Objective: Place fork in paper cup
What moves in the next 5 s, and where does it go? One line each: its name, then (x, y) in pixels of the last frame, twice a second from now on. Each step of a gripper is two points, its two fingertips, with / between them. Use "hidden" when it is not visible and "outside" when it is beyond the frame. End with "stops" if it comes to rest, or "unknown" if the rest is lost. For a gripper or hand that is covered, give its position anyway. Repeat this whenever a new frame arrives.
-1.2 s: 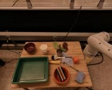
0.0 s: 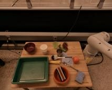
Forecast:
robot's right gripper: (86, 64)/(83, 54) (86, 64)/(83, 54) (86, 64)/(83, 54) (86, 64)/(83, 54) (86, 64)/(83, 54) (80, 68)/(78, 58) (76, 69)/(74, 59) (74, 71)/(73, 62) (73, 73)/(71, 63) (72, 73)/(70, 64) (72, 73)/(70, 66)

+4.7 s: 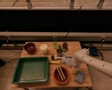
metal fork: (71, 67) (71, 68) (72, 68) (72, 66) (72, 63) (70, 58) (69, 56) (68, 56) (61, 53) (53, 50) (45, 46)
robot's right gripper: (72, 74)/(70, 64) (72, 72)/(71, 67) (73, 68)/(73, 68) (73, 67)/(73, 66) (73, 64)/(73, 64) (71, 58)/(71, 58) (70, 57)/(69, 56) (69, 57)/(69, 56) (63, 55)/(63, 54) (53, 49)/(53, 49) (47, 46)/(46, 45)

